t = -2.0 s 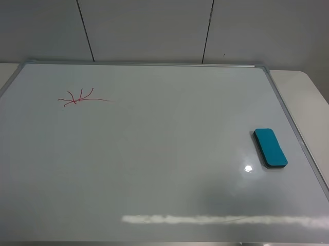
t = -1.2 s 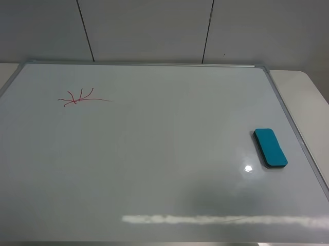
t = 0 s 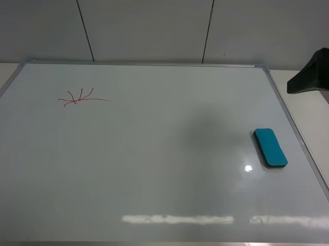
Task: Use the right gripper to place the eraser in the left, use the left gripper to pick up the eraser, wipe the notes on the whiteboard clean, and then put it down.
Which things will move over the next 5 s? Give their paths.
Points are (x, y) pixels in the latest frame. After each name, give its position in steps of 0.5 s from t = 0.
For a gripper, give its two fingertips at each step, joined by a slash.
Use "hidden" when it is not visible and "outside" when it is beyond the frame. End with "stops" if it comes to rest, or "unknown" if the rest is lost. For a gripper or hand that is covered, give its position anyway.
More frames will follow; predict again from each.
teal whiteboard eraser: (270, 148) (270, 148) (270, 148) (254, 146) (237, 143) (193, 142) (130, 141) (76, 144) (54, 147) (49, 148) (54, 146)
right gripper: (288, 93)/(288, 88) (285, 122)/(285, 118) (275, 142)/(274, 138) (256, 140)/(255, 136) (237, 138)/(236, 135) (192, 137)/(191, 134) (129, 136)/(129, 133) (77, 139)/(77, 136) (54, 141)/(54, 138) (50, 126)/(50, 123) (72, 75)/(70, 71)

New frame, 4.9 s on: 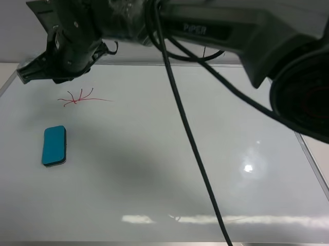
right gripper: (57, 83)/(54, 80) (126, 54)/(124, 51) (195, 53)/(194, 49) outside outside outside outside outside outside outside outside

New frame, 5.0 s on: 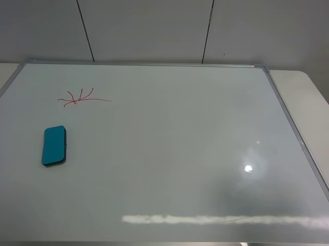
left gripper: outside outside outside outside outside (6, 118)/(54, 112) (18, 132)/(67, 125) (27, 145)/(73, 138) (32, 149)/(77, 141) (35, 146)/(78, 139) (41, 141)/(70, 137)

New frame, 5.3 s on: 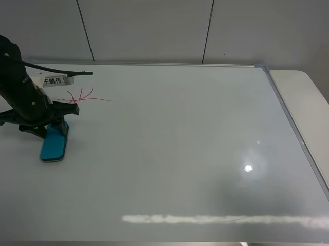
teal whiteboard eraser: (54, 141) (35, 100) (43, 93) (49, 100) (84, 103) (112, 107) (86, 100) (53, 93) (92, 92) (121, 95) (122, 87)
left gripper: (45, 138)/(65, 136) (25, 96)/(46, 94) (35, 91)/(52, 88) (41, 97)/(58, 95) (78, 98)/(93, 99) (106, 102)/(121, 103) (78, 97)/(94, 96) (45, 91)/(61, 88) (86, 89)/(101, 89) (116, 90)/(130, 92) (116, 81)/(132, 85)

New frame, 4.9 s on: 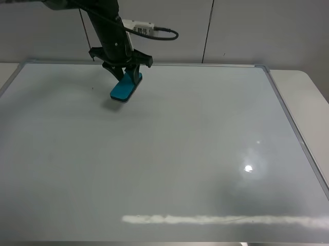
teal whiteboard eraser: (126, 87) (98, 92) (77, 123) (71, 129) (67, 127) (57, 134) stops
left gripper: (121, 80)/(136, 85) (91, 87)/(110, 87) (69, 118)/(89, 117) (62, 125)/(82, 123) (58, 124)/(78, 122) (47, 118)/(87, 117) (25, 75)/(48, 75) outside outside outside outside

